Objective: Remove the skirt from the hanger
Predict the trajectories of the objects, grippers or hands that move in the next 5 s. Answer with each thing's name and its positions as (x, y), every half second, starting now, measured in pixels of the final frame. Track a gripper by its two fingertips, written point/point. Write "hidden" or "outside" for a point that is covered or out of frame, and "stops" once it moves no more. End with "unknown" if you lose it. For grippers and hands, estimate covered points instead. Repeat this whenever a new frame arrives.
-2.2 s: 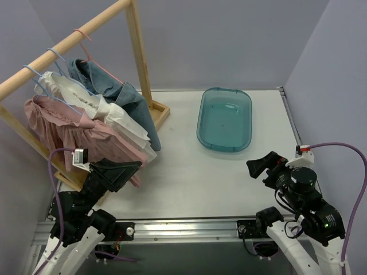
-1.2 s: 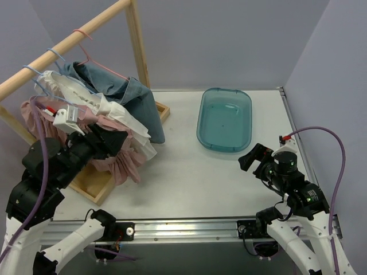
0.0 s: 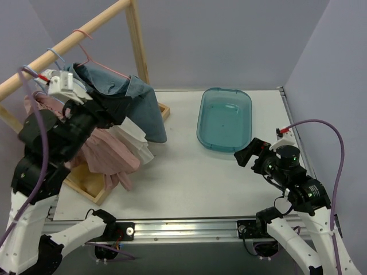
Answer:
pink ruffled skirt: (83, 140) (81, 138) (80, 137) (79, 136) (80, 133) (85, 133) (90, 144) (98, 162) (113, 177) (141, 189) (178, 196)
light blue wire hanger: (55, 100) (54, 99) (53, 99) (53, 99) (55, 96) (56, 91) (57, 94) (71, 113) (93, 137) (134, 153) (187, 159)
blue denim skirt: (122, 101) (118, 101) (117, 101) (117, 102) (117, 102) (119, 105) (117, 107) (116, 105) (122, 102) (119, 99) (106, 95)
white ruffled skirt: (96, 115) (96, 114) (95, 114) (95, 114) (97, 115) (100, 118) (102, 122) (104, 123) (111, 121) (114, 118) (98, 111)
light blue wire hanger: (70, 80) (70, 80) (70, 80) (70, 80) (71, 79) (72, 79) (73, 80) (73, 81) (76, 80) (78, 78) (75, 78)
robot's left gripper: (112, 99)/(129, 97) (65, 130)/(80, 125) (91, 137)/(105, 130) (84, 133)/(104, 120) (87, 134)/(98, 127) (89, 129)/(90, 129) (73, 119)/(73, 118) (89, 132)/(89, 131) (110, 155)/(110, 155) (139, 177)/(139, 177) (159, 184)/(159, 184)
robot's right gripper: (235, 153)/(253, 158) (228, 146)/(246, 151) (230, 148)/(248, 152) (231, 150)/(249, 155) (231, 151)/(249, 155) (231, 151)/(248, 156) (231, 152)/(249, 156) (232, 152)/(250, 156) (231, 149)/(249, 154) (225, 140)/(243, 144) (218, 135)/(235, 138)

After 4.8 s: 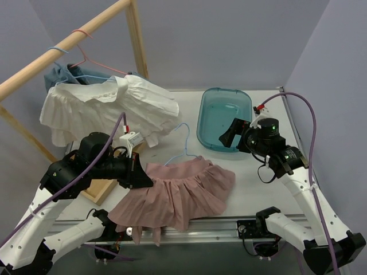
pink ruffled skirt: (175, 196) (185, 198) (186, 182) (184, 184) (200, 178) (207, 171) (203, 179) (204, 178) (207, 171) (218, 173) (232, 181)
light blue wire hanger: (181, 157) (201, 163) (207, 146) (209, 147) (220, 145) (227, 141) (229, 143) (234, 141) (241, 139) (240, 134) (236, 129)
blue denim skirt: (103, 95) (112, 96) (117, 100) (113, 102) (116, 105) stops
white ruffled skirt: (108, 110) (78, 113) (92, 110) (89, 115) (92, 118) stops
light blue wire hanger: (79, 77) (67, 80) (70, 79) stops
robot's left gripper: (153, 183)/(153, 183) (170, 182)/(170, 182) (176, 167)/(176, 167) (178, 165)/(178, 166) (169, 164)/(177, 172) (161, 167)/(171, 175) (161, 151)/(169, 170) (167, 171)/(170, 182) (160, 166)/(160, 166) (140, 136)/(140, 136) (178, 155)/(184, 164)
robot's right gripper: (220, 137)/(238, 140) (211, 129)/(226, 130) (208, 137)/(221, 139) (203, 139)/(204, 139) (215, 136)/(217, 137) (226, 128)/(228, 129) (225, 133)/(226, 133) (229, 129)/(231, 130) (243, 128)/(244, 128) (259, 125)/(260, 126) (252, 109)/(253, 110)

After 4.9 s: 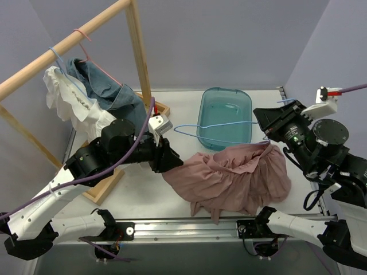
pink ruffled skirt: (232, 180) (229, 191) stops
light blue wire hanger: (236, 128) (232, 134) (220, 143) (211, 141) (202, 138) (196, 131) (205, 134) (212, 136) (217, 141) (219, 145) (219, 146)
robot's left gripper: (179, 156)/(183, 163) (150, 143)/(158, 168) (172, 146)/(175, 173) (176, 153)/(179, 168) (163, 147)/(163, 148) (151, 146)/(151, 146) (157, 150)/(157, 150) (162, 149)/(162, 149) (162, 151)/(162, 151) (162, 153)/(162, 153) (162, 155)/(162, 155)
robot's right gripper: (254, 110)/(255, 111) (244, 116)/(246, 117) (223, 122)/(225, 122) (213, 121)/(215, 121) (199, 130)/(218, 126) (229, 144)/(246, 134) (252, 157)/(268, 147) (274, 170)/(283, 161) (260, 172)/(266, 162) (271, 182)/(273, 173) (274, 184)/(274, 184)

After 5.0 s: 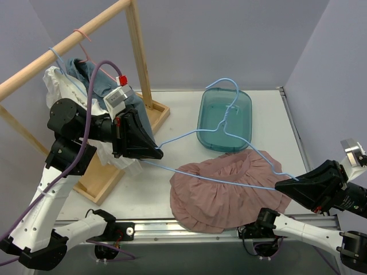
light blue wire hanger: (219, 147) (216, 139) (202, 88) (158, 62) (140, 51) (137, 60) (140, 65) (135, 56) (130, 47) (125, 44) (120, 40)
white ruffled skirt: (92, 118) (92, 118) (92, 118) (92, 118) (91, 114) (94, 111) (93, 110) stops
robot's left gripper: (162, 155)/(162, 155) (147, 120)/(156, 133) (110, 137)/(129, 143) (129, 165)/(145, 169) (137, 168)/(152, 173) (140, 168)/(155, 173) (144, 168)/(159, 174) (146, 169)/(161, 175) (157, 173)/(172, 181) (161, 171)/(177, 180) (178, 176)/(194, 187)
robot's right gripper: (274, 185)/(274, 185) (272, 171)/(272, 171) (235, 121)/(235, 121) (175, 78)/(175, 78) (156, 64)/(156, 64) (154, 66)/(154, 66) (156, 60)/(156, 60) (157, 42)/(157, 42) (145, 34)/(145, 34) (140, 54)/(150, 46) (190, 61)/(218, 63)

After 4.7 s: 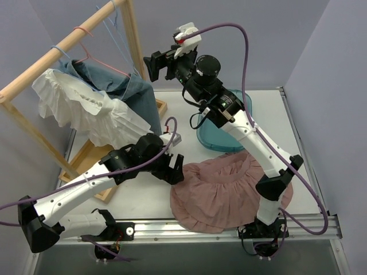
pink ruffled skirt: (229, 191) (229, 191) (229, 191) (220, 189) (209, 188) (194, 118) (212, 106) (225, 105) (225, 118) (225, 123) (225, 122)
light blue wire hanger: (119, 39) (122, 40) (124, 43) (123, 45) (122, 47) (127, 47) (128, 45) (126, 45) stops
robot's left gripper: (168, 170)/(184, 179) (169, 164)/(186, 174) (160, 152)/(178, 162) (158, 152)/(175, 162) (149, 146)/(168, 157) (139, 141)/(159, 152) (143, 148)/(162, 159) (145, 151)/(164, 162) (147, 152)/(165, 162) (149, 159)/(166, 168) (138, 151)/(157, 161)
robot's right gripper: (145, 56)/(170, 45) (222, 104)/(247, 110) (195, 184)/(216, 181) (190, 196)/(209, 194) (179, 186)/(179, 186) (218, 86)/(218, 86) (228, 45)/(228, 45) (232, 56)/(232, 56) (227, 91)/(227, 91) (211, 112)/(230, 113) (181, 79)/(201, 71)

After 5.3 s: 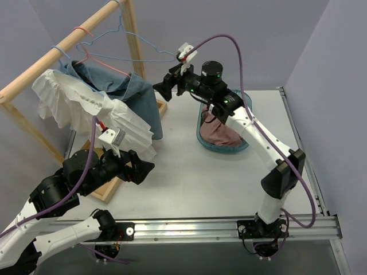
blue denim skirt: (116, 98) (116, 95) (115, 96) (112, 96) (121, 103) (140, 123) (181, 143) (214, 161) (224, 166) stops
pink wire hanger: (96, 63) (97, 61) (96, 61) (92, 62) (78, 75) (112, 98) (155, 111) (190, 123) (201, 127) stops
white ruffled skirt: (93, 111) (92, 111) (93, 109) (91, 109) (87, 112) (98, 110) (93, 114) (91, 117) (98, 118) (95, 121) (93, 121)
robot's left gripper: (136, 155)/(154, 164) (138, 158)/(156, 167) (137, 159)/(155, 168) (138, 160)/(156, 169) (140, 163)/(158, 172) (144, 159)/(162, 169) (150, 131)/(170, 144) (145, 109)/(169, 117) (166, 116)/(184, 118) (184, 117)/(195, 115) (193, 111)/(194, 110)
robot's right gripper: (154, 84)/(168, 69) (146, 83)/(152, 72) (137, 87)/(141, 78) (134, 87)/(134, 87) (113, 79)/(113, 79) (144, 98)/(144, 98) (190, 100)/(190, 100) (227, 127)/(227, 127) (241, 136)/(241, 136) stops

